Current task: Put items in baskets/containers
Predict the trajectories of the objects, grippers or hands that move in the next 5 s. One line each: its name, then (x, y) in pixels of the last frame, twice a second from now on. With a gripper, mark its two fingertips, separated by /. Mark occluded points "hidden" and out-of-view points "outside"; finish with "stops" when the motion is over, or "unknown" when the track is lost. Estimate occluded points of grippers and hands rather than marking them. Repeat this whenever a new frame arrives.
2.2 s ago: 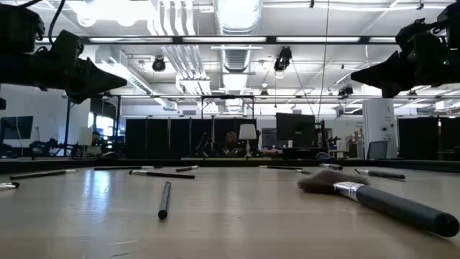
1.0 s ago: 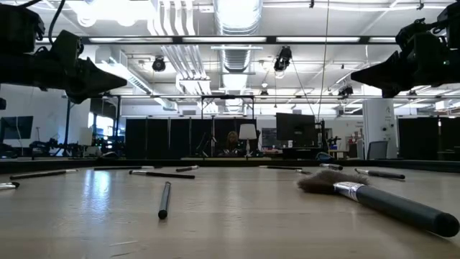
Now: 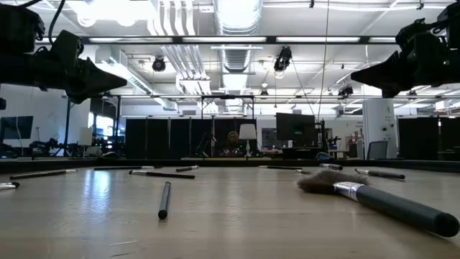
slim black makeup brush: (128, 168) (128, 168) (128, 168) (128, 168) (128, 168) (128, 168) (128, 168) (128, 168) (142, 152) (167, 125) (191, 98)
robot's left gripper: (124, 90)/(124, 90) (124, 90)/(124, 90) (126, 76)/(126, 76) (127, 72)/(127, 72) (146, 93)/(146, 93) (161, 125)/(164, 124) (156, 153)/(160, 153) (150, 165)/(154, 165) (153, 168)/(153, 168) (182, 115)/(182, 115) (199, 69)/(199, 69)
robot's right gripper: (350, 78)/(350, 78) (350, 78)/(350, 78) (350, 78)/(350, 78) (350, 77)/(350, 77) (350, 68)/(350, 68) (351, 47)/(351, 47) (346, 62)/(346, 62) (344, 67)/(344, 67) (344, 67)/(344, 67) (343, 71)/(343, 71) (332, 77)/(332, 77)

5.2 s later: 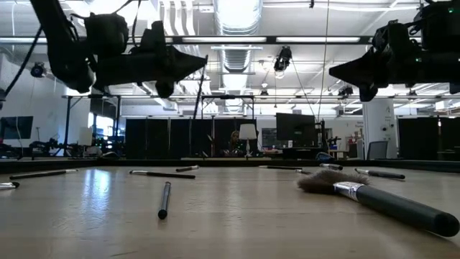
slim black makeup brush: (201, 87) (224, 86) (231, 85) (231, 85) (233, 85) (277, 68) hidden hidden hidden hidden hidden
robot's left gripper: (206, 62)/(206, 62) (229, 62)/(229, 62) (233, 58)/(233, 58) (232, 58)/(232, 58) (233, 60)/(233, 60) (229, 64)/(229, 59) (229, 69)/(229, 65) (229, 73)/(229, 69) stops
robot's right gripper: (327, 73)/(327, 73) (302, 69)/(302, 73) (244, 63)/(245, 73) (224, 69)/(226, 77) (226, 76)/(226, 76) (261, 65)/(261, 65) (358, 40)/(358, 40) outside outside outside outside

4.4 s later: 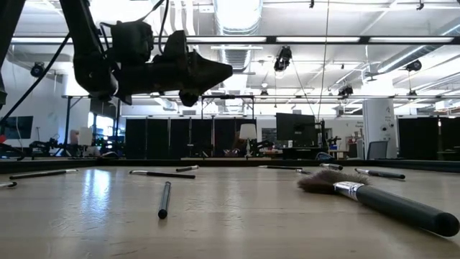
robot's left gripper: (230, 74)/(230, 70) (231, 74)/(232, 70) (231, 74)/(232, 70) (231, 76)/(232, 72) (232, 76)/(232, 72) (232, 80)/(232, 76) (213, 86)/(213, 86) (208, 87)/(208, 87) (208, 85)/(208, 85) (215, 95)/(215, 95) (216, 94)/(216, 94)
robot's right gripper: outside outside outside outside outside (397, 32)/(396, 33) (302, 78)/(302, 78) (290, 98)/(291, 99) (321, 159)/(322, 169) (337, 178)/(336, 180) (331, 145)/(331, 145)

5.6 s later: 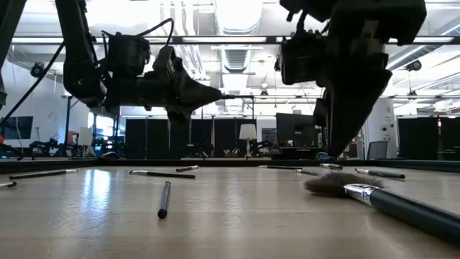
large fluffy powder brush: (386, 204) (389, 203) (371, 191) (319, 163) (276, 127) (259, 102) (252, 93) (246, 85) (238, 76) (227, 63) (216, 51)
robot's left gripper: (219, 97)/(219, 94) (220, 98)/(220, 92) (220, 100)/(220, 95) (223, 109)/(223, 104) (230, 97)/(229, 90) (245, 102)/(247, 96) (250, 93)/(252, 87) (253, 72)/(255, 66) (253, 71)/(253, 69) (228, 45)/(227, 43) (227, 34)/(226, 31)
robot's right gripper: (335, 145)/(333, 153) (341, 170)/(330, 177) (353, 203)/(346, 203) (305, 146)/(305, 146) (276, 92)/(276, 92) (259, 74)/(259, 74) (249, 57)/(249, 57) (246, 50)/(246, 50) (245, 50)/(245, 50) (262, 59)/(262, 60) (225, 40)/(228, 50)

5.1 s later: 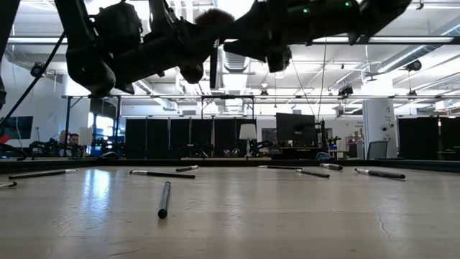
large fluffy powder brush: (214, 48) (214, 47) (237, 49) (302, 43) (368, 38) hidden hidden hidden hidden hidden hidden
robot's left gripper: (227, 33)/(226, 31) (227, 32)/(226, 29) (227, 35)/(223, 22) (241, 36)/(236, 22) (239, 40)/(234, 27) (239, 46)/(235, 33) (241, 49)/(236, 36) (241, 57)/(237, 43) (241, 59)/(238, 46) (232, 79)/(232, 78) (219, 92)/(219, 92)
robot's right gripper: (218, 37)/(223, 49) (205, 53)/(208, 58) (229, 56)/(230, 57) (241, 58)/(241, 60) (304, 44)/(304, 46) outside outside outside outside (411, 61)/(411, 61) (297, 106)/(297, 106)

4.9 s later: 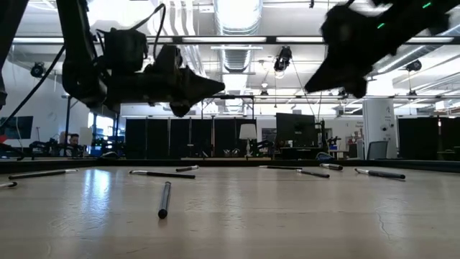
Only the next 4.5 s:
thin silver-tipped black brush: (280, 167) (280, 167) (280, 167) (283, 167) (284, 162) (302, 120) (339, 67) (401, 37) hidden hidden
robot's left gripper: (222, 88)/(222, 88) (216, 97)/(216, 97) (214, 100)/(214, 100) stops
robot's right gripper: (304, 93)/(304, 93) (272, 132)/(272, 133) (265, 157)/(269, 157) (262, 168)/(264, 168) (264, 160)/(264, 160) (281, 109)/(281, 110) (320, 40)/(320, 40) (377, 11)/(377, 11) outside outside

